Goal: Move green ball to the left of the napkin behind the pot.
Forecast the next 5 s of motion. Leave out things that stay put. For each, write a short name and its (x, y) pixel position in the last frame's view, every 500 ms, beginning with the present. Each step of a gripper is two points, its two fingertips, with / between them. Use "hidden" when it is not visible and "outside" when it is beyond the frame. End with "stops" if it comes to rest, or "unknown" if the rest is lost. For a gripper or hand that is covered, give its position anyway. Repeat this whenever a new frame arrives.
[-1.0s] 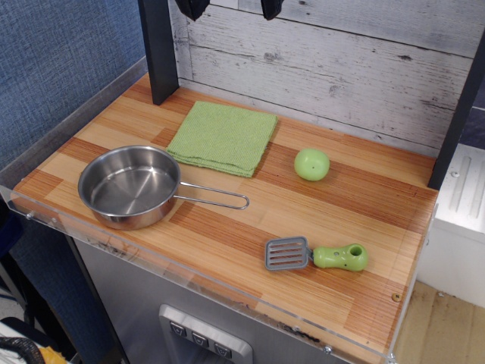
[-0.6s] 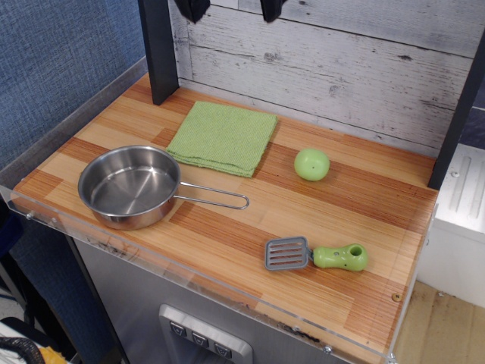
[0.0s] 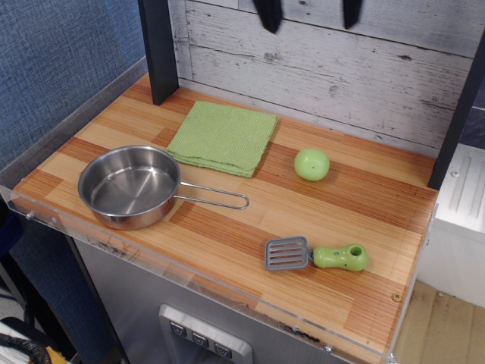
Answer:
green pear-shaped ball: (311, 165) (311, 165) (311, 165) (311, 165) (313, 164) (318, 163) (320, 165) (317, 132) (275, 69) (197, 55) (124, 59)
black robot gripper: (273, 33)/(348, 28) (301, 78)/(369, 79) (301, 117)/(362, 124) (297, 148)/(354, 158) (294, 164)/(346, 170) (297, 173)/(337, 178) (299, 175)/(339, 180) (296, 141)/(339, 147) (254, 80)/(299, 87) (178, 68)/(224, 72) (108, 73)/(152, 74)

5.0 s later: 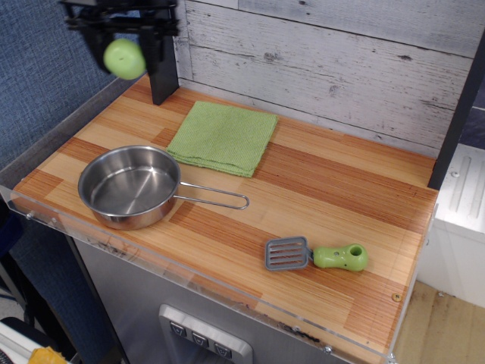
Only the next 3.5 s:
green pear-shaped ball: (124, 59) (111, 84) (110, 102) (113, 114) (117, 127) (115, 130) (124, 123) (126, 126)
black robot gripper: (108, 73)/(152, 74) (95, 96)/(137, 100) (95, 114)/(133, 118) (97, 122)/(138, 125) (99, 130)/(142, 133) (97, 131)/(143, 134) (96, 104)/(144, 106) (106, 79)/(155, 83)

